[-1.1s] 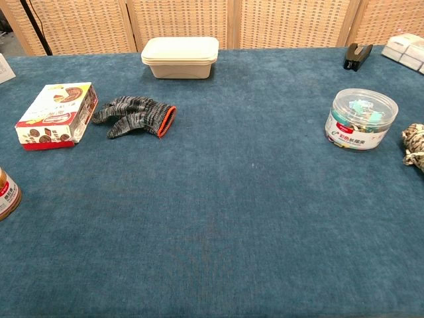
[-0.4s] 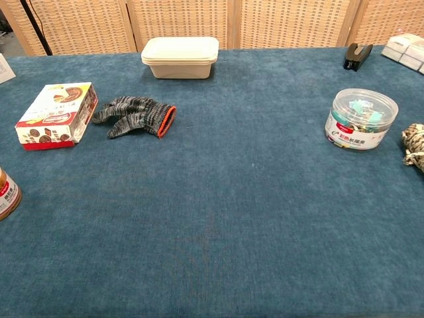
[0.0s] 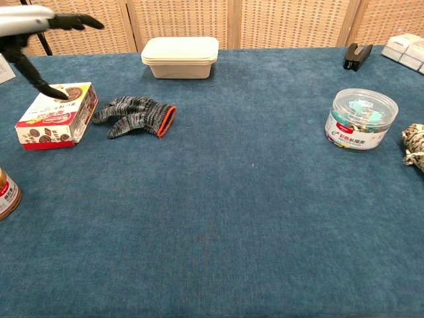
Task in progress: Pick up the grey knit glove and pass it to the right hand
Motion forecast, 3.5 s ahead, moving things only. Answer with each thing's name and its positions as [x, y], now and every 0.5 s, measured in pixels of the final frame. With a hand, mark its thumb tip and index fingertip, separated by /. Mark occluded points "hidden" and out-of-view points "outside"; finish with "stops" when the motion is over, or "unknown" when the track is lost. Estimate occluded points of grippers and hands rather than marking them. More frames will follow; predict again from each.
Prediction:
grey knit glove with orange cuff: [135, 116] [135, 116] [135, 117] [131, 112] [156, 90] [201, 59] [237, 53] [251, 55]
left robot hand: [67, 97]/[103, 27] [117, 123]/[148, 69] [127, 134]/[162, 85] [127, 124]/[153, 89] [150, 97]/[174, 72] [190, 66]/[221, 38] [227, 61]/[258, 32] [241, 64]/[272, 33]
right robot hand: outside outside outside outside outside [423, 119]/[399, 41] [372, 143]/[308, 61] [350, 145]/[296, 66]

